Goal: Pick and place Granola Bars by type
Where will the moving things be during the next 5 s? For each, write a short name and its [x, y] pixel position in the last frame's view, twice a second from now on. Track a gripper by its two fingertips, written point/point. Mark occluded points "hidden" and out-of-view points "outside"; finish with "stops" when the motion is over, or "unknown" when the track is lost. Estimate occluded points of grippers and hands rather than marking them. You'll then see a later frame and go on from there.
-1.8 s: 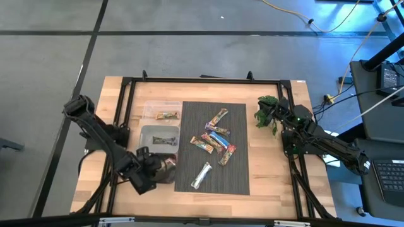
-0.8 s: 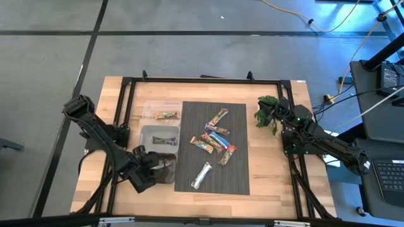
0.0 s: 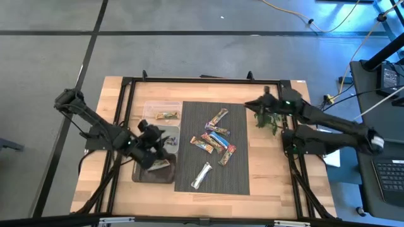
orange-ended granola bar: [218, 117] [218, 117] [218, 117] [218, 117] [218, 117] [218, 117] [218, 117] [218, 117] [214, 115] [208, 113] [202, 111]
robot's left gripper: [166, 131]/[169, 136] [186, 127]/[187, 133] [190, 126]/[190, 132] [188, 120]/[189, 126] [188, 120]/[189, 126] [188, 121]/[189, 126] [188, 121]/[189, 126] [188, 121]/[189, 126] [188, 121]/[189, 126] [188, 113]/[189, 119] [187, 111]/[190, 120]
robot's right gripper: [244, 105]/[244, 103] [220, 97]/[220, 95] [214, 97]/[215, 94] [214, 101]/[215, 92] [220, 108]/[218, 100] [220, 117]/[219, 111] [221, 120]/[220, 114] [221, 118]/[220, 116] [222, 116]/[221, 114] [213, 107]/[213, 105] [200, 107]/[199, 104]

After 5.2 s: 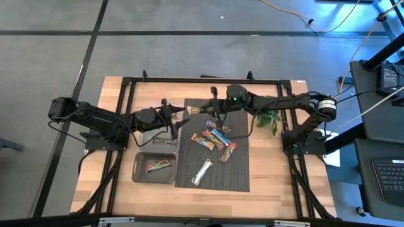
orange-ended granola bar: [200, 110] [199, 111] [198, 112] [198, 113] [197, 113] [195, 113] [191, 112] [180, 109] [170, 112] stops
robot's left gripper: [186, 109]/[190, 119] [188, 110]/[191, 120] [189, 109]/[192, 120] [196, 108]/[198, 119] [196, 110]/[197, 115] [196, 111]/[197, 115] [193, 108]/[195, 111] [184, 104]/[185, 107] [170, 107]/[172, 109] stops
robot's right gripper: [198, 112]/[198, 109] [197, 113]/[197, 110] [195, 114]/[195, 111] [195, 114]/[194, 112] [195, 115]/[195, 112] [195, 115]/[195, 112] [199, 118]/[198, 109] [212, 116]/[212, 107] [214, 116]/[214, 107] [217, 118]/[217, 109] [219, 120]/[219, 112]

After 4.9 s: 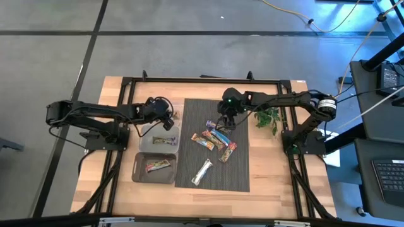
purple-ended granola bar: [218, 127] [218, 127] [218, 127] [218, 127] [218, 127] [218, 127] [218, 125] [216, 122] [215, 119] [210, 115] [205, 111]
robot's left gripper: [169, 110]/[171, 112] [170, 111]/[172, 113] [170, 110]/[174, 115] [173, 108]/[176, 114] [173, 109]/[177, 114] [173, 109]/[177, 114] [173, 109]/[177, 114] [173, 109]/[177, 114] [176, 109]/[180, 114] [189, 103]/[192, 110] [197, 105]/[199, 113]
robot's right gripper: [219, 119]/[219, 111] [220, 123]/[220, 115] [220, 124]/[220, 115] [222, 125]/[222, 117] [224, 131]/[224, 123] [223, 131]/[222, 123] [222, 133]/[222, 125] [222, 130]/[222, 126] [220, 122]/[220, 118] [207, 101]/[208, 97] [201, 109]/[201, 105]

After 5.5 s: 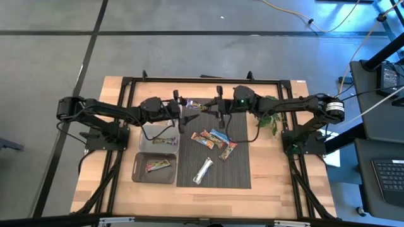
purple-ended granola bar: [199, 107] [199, 111] [199, 111] [199, 111] [195, 113] [184, 121] [177, 128] [169, 134] [169, 137] [170, 139] [172, 140]
robot's left gripper: [198, 103]/[200, 114] [199, 107]/[200, 115] [199, 109]/[200, 113] [199, 110]/[200, 113] [198, 110]/[198, 113] [187, 120]/[187, 123] [173, 128]/[174, 130] [168, 130]/[168, 132] [168, 134]/[169, 136] [168, 134]/[169, 137] [167, 131]/[170, 136]
robot's right gripper: [201, 111]/[201, 106] [201, 114]/[201, 109] [201, 114]/[201, 109] [204, 116]/[203, 109] [209, 117]/[208, 109] [215, 119]/[214, 111] [215, 119]/[214, 111] [217, 121]/[216, 113] [219, 123]/[218, 115] [221, 130]/[220, 123] [223, 137]/[222, 129]

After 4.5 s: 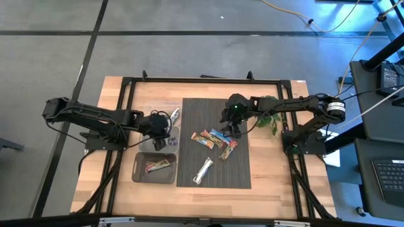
blue granola bar: [220, 136] [220, 136] [220, 136] [220, 137] [220, 137] [218, 128] [201, 120] [197, 118] [196, 121] stops
robot's left gripper: [168, 134]/[169, 137] [167, 131]/[170, 136] [170, 129]/[172, 135] [171, 128]/[173, 135] [171, 128]/[173, 135] [173, 127]/[174, 134] [183, 118]/[184, 126] [188, 117]/[189, 125] [195, 120]/[195, 128] [196, 119]/[196, 127] [196, 122]/[196, 125]
robot's right gripper: [221, 130]/[220, 123] [223, 137]/[222, 129] [224, 142]/[223, 134] [224, 143]/[224, 137] [223, 142]/[223, 138] [220, 132]/[220, 128] [204, 123]/[204, 119] [203, 118]/[203, 113] [199, 127]/[197, 122] stops

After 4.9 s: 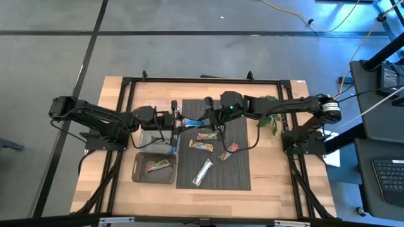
blue granola bar: [195, 124] [195, 124] [191, 129] [181, 145] [165, 162] [158, 168] [157, 171] stops
robot's left gripper: [196, 121]/[196, 126] [196, 123]/[196, 125] [192, 125]/[192, 127] [184, 141]/[184, 143] [166, 161]/[166, 162] [159, 164]/[159, 166] [158, 166]/[159, 168] [158, 165]/[158, 169] [159, 168]/[160, 172] [163, 170]/[164, 175] [175, 166]/[175, 171]
robot's right gripper: [197, 128]/[196, 123] [199, 129]/[197, 124] [212, 135]/[209, 126] [219, 138]/[217, 128] [216, 137]/[213, 127] [213, 141]/[211, 131] [213, 140]/[211, 130] [211, 142]/[209, 132] [211, 141]/[209, 131] [210, 139]/[209, 130] [210, 137]/[210, 133]

